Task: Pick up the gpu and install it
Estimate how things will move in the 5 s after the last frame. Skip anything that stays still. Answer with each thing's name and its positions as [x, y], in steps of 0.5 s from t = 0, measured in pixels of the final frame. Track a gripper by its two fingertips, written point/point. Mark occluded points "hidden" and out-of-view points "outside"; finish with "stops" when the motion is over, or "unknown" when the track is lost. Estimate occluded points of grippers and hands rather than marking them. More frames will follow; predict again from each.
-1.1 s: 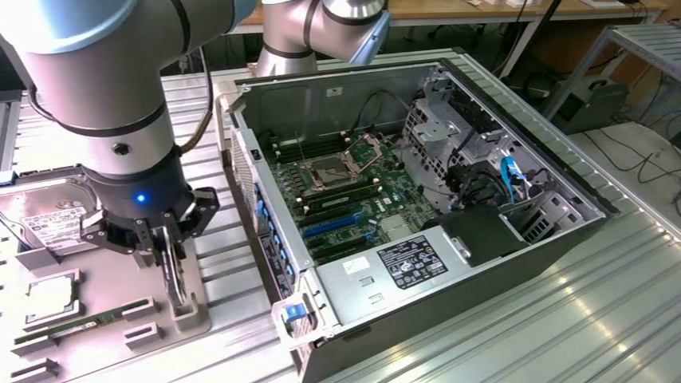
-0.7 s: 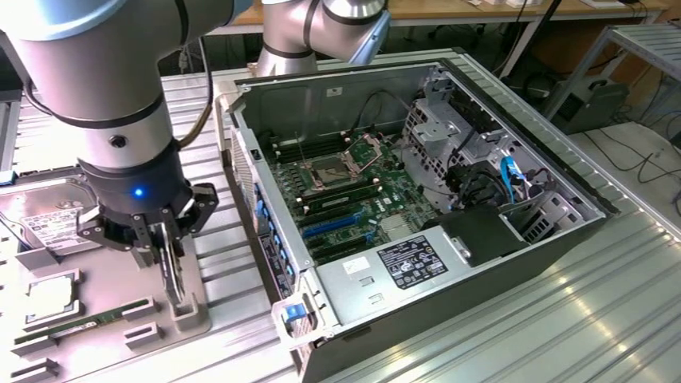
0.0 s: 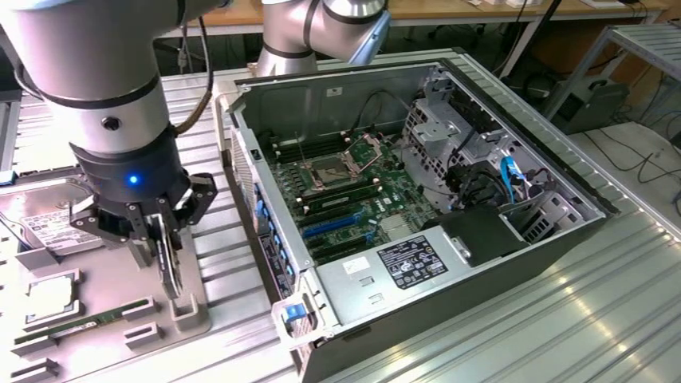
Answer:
graphics card: [166, 256] [163, 249] [158, 239] [153, 224] [147, 210] [142, 195] [137, 184] [132, 174] [127, 164] [127, 158] [138, 157]
gripper: [176, 246]/[159, 250] [173, 238]/[156, 243] [171, 232]/[153, 236] [167, 222]/[149, 227] [163, 212]/[144, 217] [155, 192]/[134, 196] [151, 179]/[129, 184] [145, 165]/[122, 169] [141, 153]/[116, 157] [141, 153]/[116, 157] [151, 151]/[127, 155]

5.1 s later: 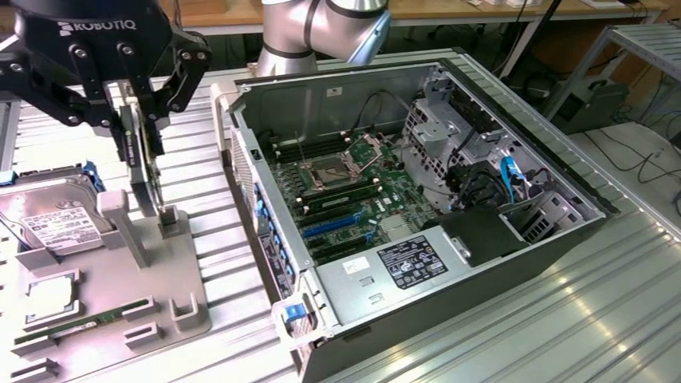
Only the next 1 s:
graphics card: [140, 156] [159, 151] [170, 148]
gripper: [157, 150]/[134, 154] [179, 146]/[156, 150] [194, 143]/[172, 147]

